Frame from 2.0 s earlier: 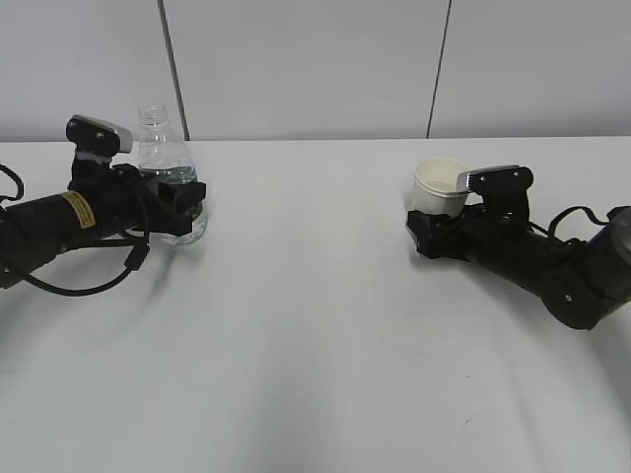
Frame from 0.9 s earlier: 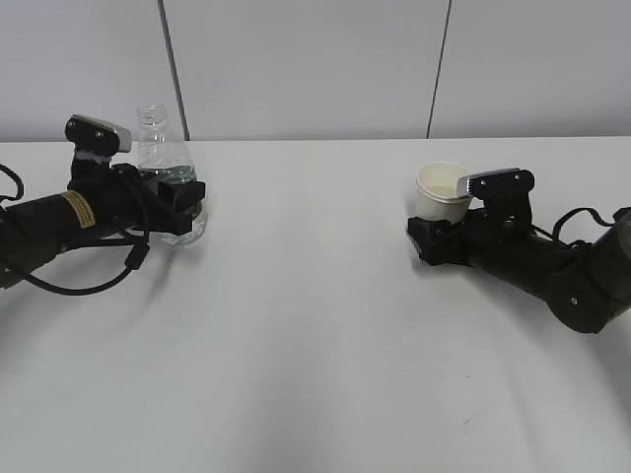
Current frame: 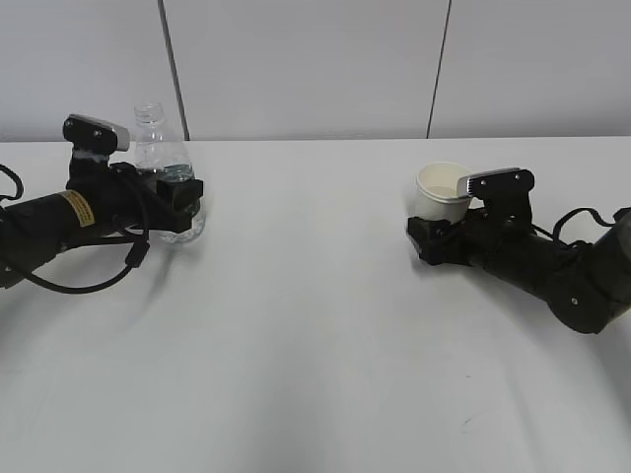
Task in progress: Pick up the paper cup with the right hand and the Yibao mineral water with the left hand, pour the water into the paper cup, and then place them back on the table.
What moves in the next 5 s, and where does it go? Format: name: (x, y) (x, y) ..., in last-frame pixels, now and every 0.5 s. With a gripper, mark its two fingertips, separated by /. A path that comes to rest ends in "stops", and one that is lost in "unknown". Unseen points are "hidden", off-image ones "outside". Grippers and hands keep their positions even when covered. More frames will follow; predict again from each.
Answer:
robot's right gripper: (415, 226)/(452, 217) (415, 228)/(451, 218) (415, 225)/(451, 215) (413, 224)/(451, 214) (415, 223)/(450, 215) (421, 227)/(456, 222) (423, 225)/(458, 220) (419, 229)/(460, 223) (421, 240)/(462, 233) (429, 245)/(472, 239) (456, 243)/(502, 235)

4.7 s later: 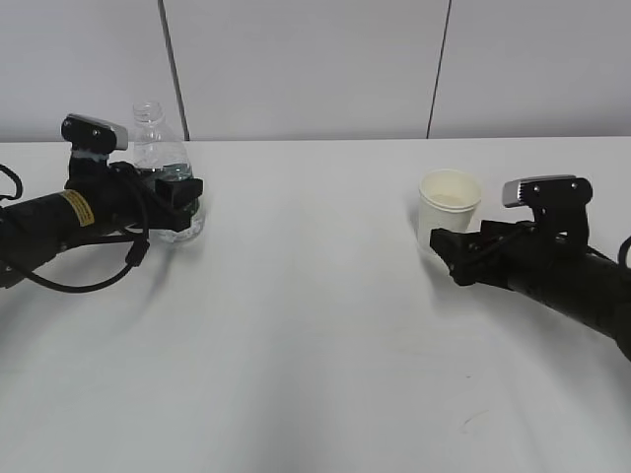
robot's left gripper: (179, 177)/(197, 184) (178, 177)/(198, 184) (176, 164)/(203, 175) (162, 126)/(192, 138) (140, 87)/(173, 96) (71, 55)/(111, 56) (33, 28)/(82, 28) outside/(50, 58) outside/(50, 64) outside outside
robot's right gripper: (437, 239)/(481, 232) (470, 234)/(518, 226) (484, 212)/(534, 204) (500, 187)/(554, 177) (515, 164)/(571, 154) (534, 70)/(594, 65) (576, 9)/outside (597, 44)/outside (601, 69)/outside outside outside

